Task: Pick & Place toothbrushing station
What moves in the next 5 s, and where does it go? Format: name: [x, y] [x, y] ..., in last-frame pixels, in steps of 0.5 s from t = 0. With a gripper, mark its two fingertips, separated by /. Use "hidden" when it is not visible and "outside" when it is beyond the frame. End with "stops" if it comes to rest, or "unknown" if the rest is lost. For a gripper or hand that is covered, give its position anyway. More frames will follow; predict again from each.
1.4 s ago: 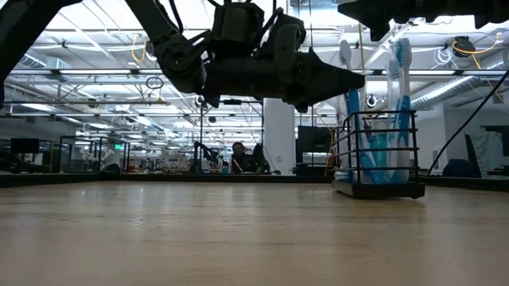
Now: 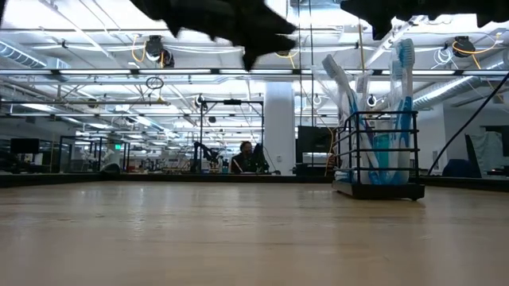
robot's left gripper: [300, 45]/[300, 32] [205, 44]/[205, 38] [137, 84]/[137, 78] [133, 90]/[131, 84] [134, 86]/[131, 80] [134, 87]/[131, 81] [134, 87]/[131, 81] [134, 87]/[131, 81] [134, 84]/[130, 79] [135, 80]/[131, 74] [135, 79]/[131, 73]
robot's right gripper: outside/[342, 5] outside/[375, 11] [383, 24]/[378, 33] [381, 36]/[375, 45] [384, 48]/[379, 57] [392, 55]/[386, 64] [393, 65]/[387, 73] [396, 80]/[388, 86] stops

